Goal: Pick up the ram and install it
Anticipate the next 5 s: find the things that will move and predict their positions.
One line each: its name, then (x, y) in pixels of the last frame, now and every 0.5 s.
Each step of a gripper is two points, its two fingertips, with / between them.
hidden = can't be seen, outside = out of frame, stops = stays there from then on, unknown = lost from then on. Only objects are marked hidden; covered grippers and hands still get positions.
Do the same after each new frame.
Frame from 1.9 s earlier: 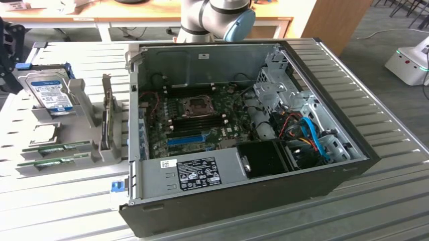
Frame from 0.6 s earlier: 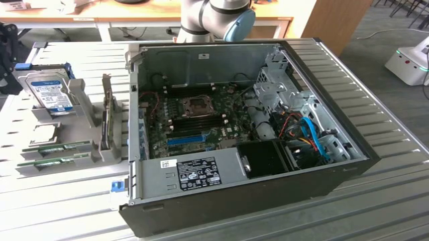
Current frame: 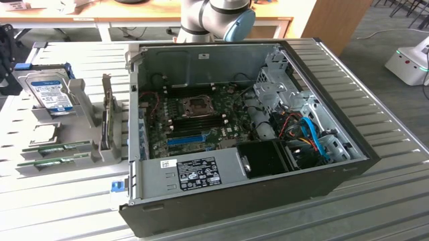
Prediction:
black robot gripper: (15, 93)/(13, 71) (15, 94)/(12, 71) (15, 94)/(12, 72) (15, 94)/(12, 72) (17, 95)/(14, 76) (18, 96)/(17, 80) (20, 98)/(19, 84) (22, 99)/(22, 88) (23, 100)/(24, 90) (23, 101)/(25, 92) (23, 103)/(25, 94)

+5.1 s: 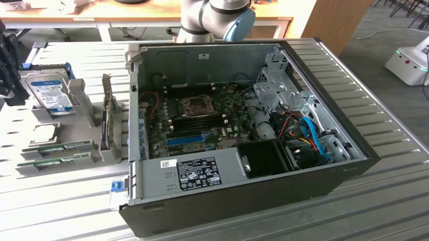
black robot gripper: (23, 103)/(25, 94) (23, 104)/(26, 95) (24, 105)/(27, 96) (26, 108)/(29, 99) (28, 111)/(30, 102) (30, 114)/(33, 105) (32, 117)/(35, 108) (35, 121)/(38, 112) (39, 126)/(42, 117) (42, 128)/(44, 120) (44, 131)/(46, 122)

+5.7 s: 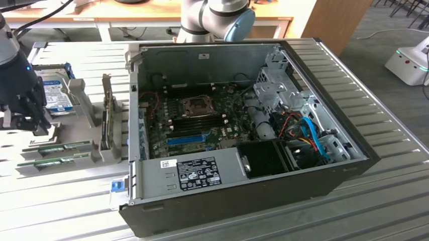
black robot gripper: (46, 134)/(49, 125) (48, 136)/(50, 128) (50, 138)/(52, 130) (52, 140)/(54, 131) (52, 140)/(54, 132) (52, 141)/(54, 132) (52, 141)/(54, 133) (51, 143)/(54, 134) (51, 145)/(53, 136) stops

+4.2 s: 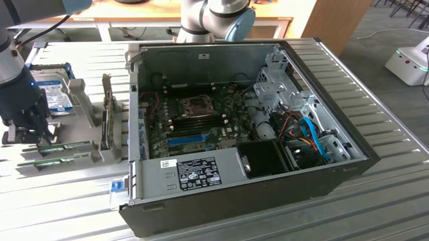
black robot gripper: (50, 145)/(53, 137) (50, 146)/(53, 137) (50, 147)/(53, 138) (50, 148)/(52, 139) (50, 149)/(53, 140) (51, 150)/(53, 142) (52, 152)/(54, 143) stops

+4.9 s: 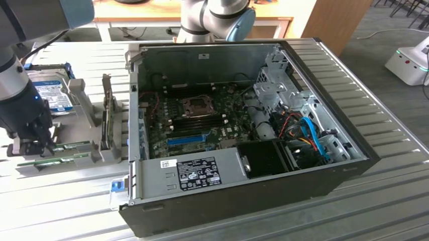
black robot gripper: (53, 155)/(55, 146) (53, 155)/(55, 146) (53, 156)/(55, 147) (54, 157)/(56, 148) (54, 158)/(56, 149) (55, 159)/(57, 150) (56, 159)/(57, 151) (56, 159)/(57, 151) (56, 160)/(58, 151) (58, 160)/(59, 151) (60, 161)/(61, 152)

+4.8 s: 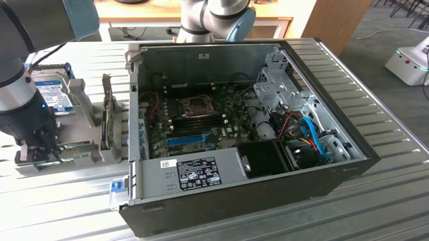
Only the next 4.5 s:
black robot gripper: (60, 161)/(60, 152) (61, 161)/(62, 152) (62, 161)/(63, 152) (63, 161)/(64, 152) (63, 161)/(65, 152) (64, 161)/(65, 152) (65, 161)/(66, 152) (66, 161)/(67, 152) stops

